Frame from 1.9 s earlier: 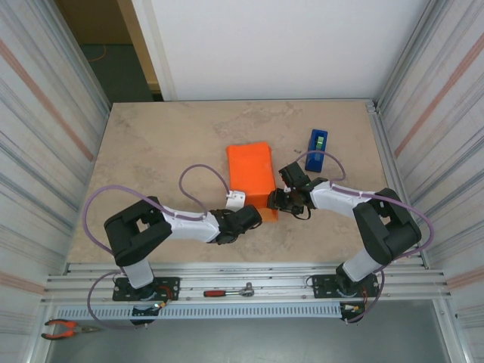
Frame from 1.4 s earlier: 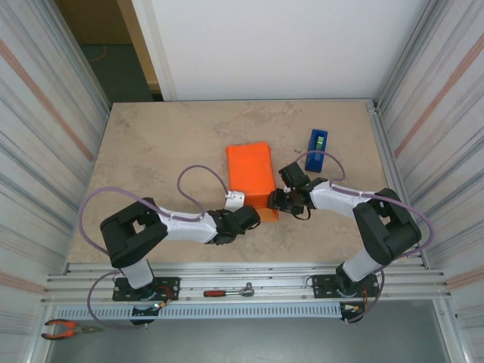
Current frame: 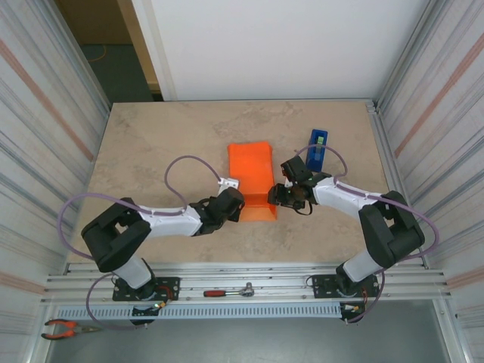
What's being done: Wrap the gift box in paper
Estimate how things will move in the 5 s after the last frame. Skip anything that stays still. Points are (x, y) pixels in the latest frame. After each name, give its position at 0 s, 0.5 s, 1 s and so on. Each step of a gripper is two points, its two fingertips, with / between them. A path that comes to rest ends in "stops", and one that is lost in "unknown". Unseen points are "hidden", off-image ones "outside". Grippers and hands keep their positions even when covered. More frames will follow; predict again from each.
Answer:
robot's left gripper: (229, 200)/(235, 201) (231, 203)/(234, 204) (233, 205)/(234, 206) (233, 206)/(234, 206) (233, 206)/(234, 206) (233, 206)/(235, 207) (226, 187)/(238, 190) (236, 174)/(248, 185) (241, 181)/(250, 196) stops

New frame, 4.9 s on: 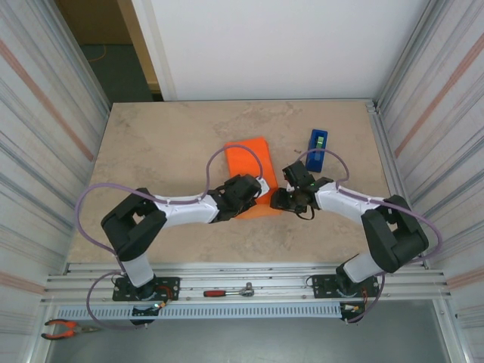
robot's right gripper: (274, 203)/(285, 205) (276, 206)/(285, 208) (275, 206)/(275, 206) (270, 201)/(271, 202) (264, 197)/(264, 197) (260, 197)/(267, 201) (285, 193)/(289, 196) (285, 202)/(285, 202) (270, 197)/(271, 197) (264, 204)/(264, 204) (265, 205)/(265, 205)

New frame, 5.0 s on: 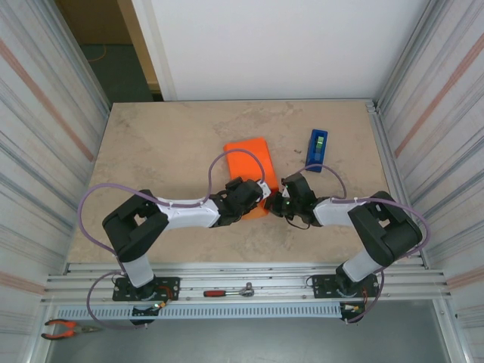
robot's left gripper: (241, 183)/(249, 198) (244, 184)/(252, 199) (215, 168)/(233, 176) (202, 186)/(220, 189) (206, 188)/(223, 190) (206, 192)/(224, 194) (204, 191)/(225, 192) (203, 195)/(224, 196) (206, 197)/(226, 199) (208, 194)/(228, 196) (220, 202)/(236, 203)
robot's right gripper: (265, 205)/(265, 205) (263, 209)/(263, 209) (284, 201)/(284, 202) (272, 205)/(272, 205) (260, 202)/(260, 202) (260, 205)/(261, 205) (267, 199)/(267, 199) (268, 206)/(269, 206) (261, 213)/(261, 214) (270, 203)/(271, 203) (268, 205)/(268, 205)

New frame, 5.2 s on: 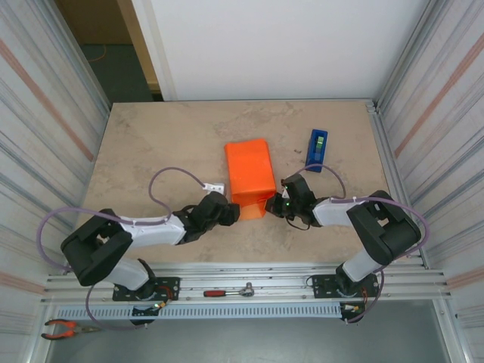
robot's left gripper: (221, 206)/(236, 207) (229, 206)/(238, 207) (235, 207)/(235, 207) (227, 205)/(230, 205) (219, 198)/(230, 199) (204, 202)/(216, 202) (200, 206)/(213, 204) (213, 209)/(226, 208) (226, 204)/(228, 204) (225, 204)/(231, 204) (225, 202)/(231, 202)

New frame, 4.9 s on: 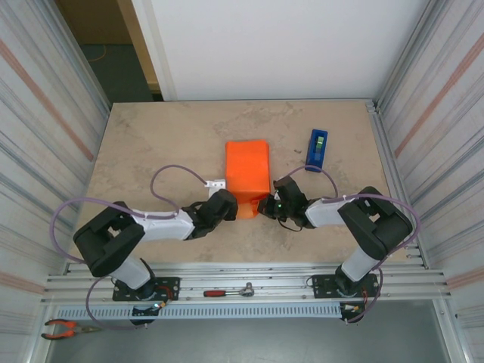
robot's left gripper: (224, 202)/(233, 202) (227, 204)/(231, 204) (228, 206)/(228, 206) (223, 208)/(230, 208) (222, 209)/(229, 210) (226, 210)/(227, 210) (214, 198)/(227, 199) (222, 201)/(228, 202) (222, 199)/(232, 200) (206, 197)/(210, 197) (212, 209)/(212, 209)

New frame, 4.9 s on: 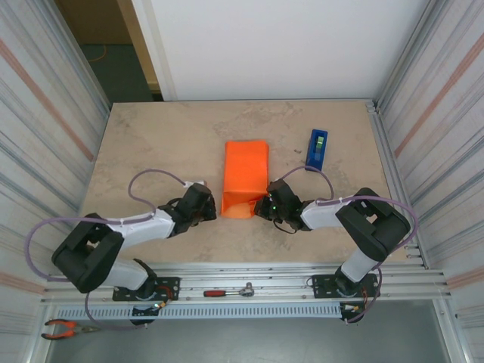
robot's left gripper: (211, 206)/(211, 206) (217, 208)/(217, 208) (225, 205)/(225, 205) (231, 203)/(231, 203) (235, 203)/(235, 203) (237, 202)/(237, 202) (238, 204)/(238, 204) (224, 194)/(225, 194) (224, 207)/(224, 207) (230, 202)/(231, 202) (232, 201)/(232, 201)

